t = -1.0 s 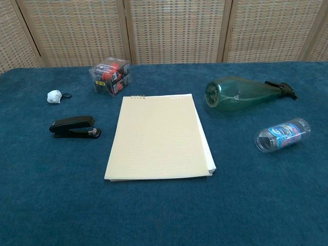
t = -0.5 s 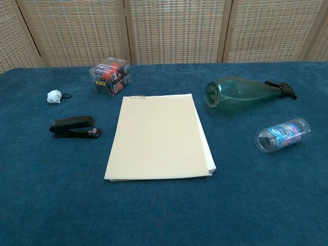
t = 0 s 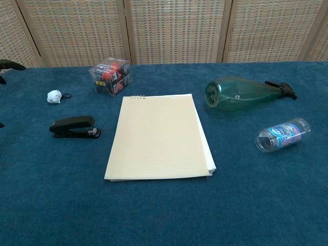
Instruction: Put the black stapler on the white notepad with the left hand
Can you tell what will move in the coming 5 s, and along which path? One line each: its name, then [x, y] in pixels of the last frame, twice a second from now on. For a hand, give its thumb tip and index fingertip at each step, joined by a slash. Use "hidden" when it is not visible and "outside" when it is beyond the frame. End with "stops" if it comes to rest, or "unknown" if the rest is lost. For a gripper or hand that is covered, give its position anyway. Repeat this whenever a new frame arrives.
black stapler: [75, 127] [75, 127] [75, 127] [75, 127] [75, 127] [74, 128] [74, 129] [99, 104] [132, 107] [154, 124] [158, 131]
left robot hand: [3, 126]/[25, 68] [56, 130]/[71, 101] [76, 134]/[86, 115] [83, 134]/[88, 119] [82, 135]/[88, 118] [80, 139]/[87, 119] [83, 138]/[86, 119] [107, 114]/[113, 94] [139, 118]/[147, 98] [155, 138]/[174, 108] [133, 127]/[161, 74]

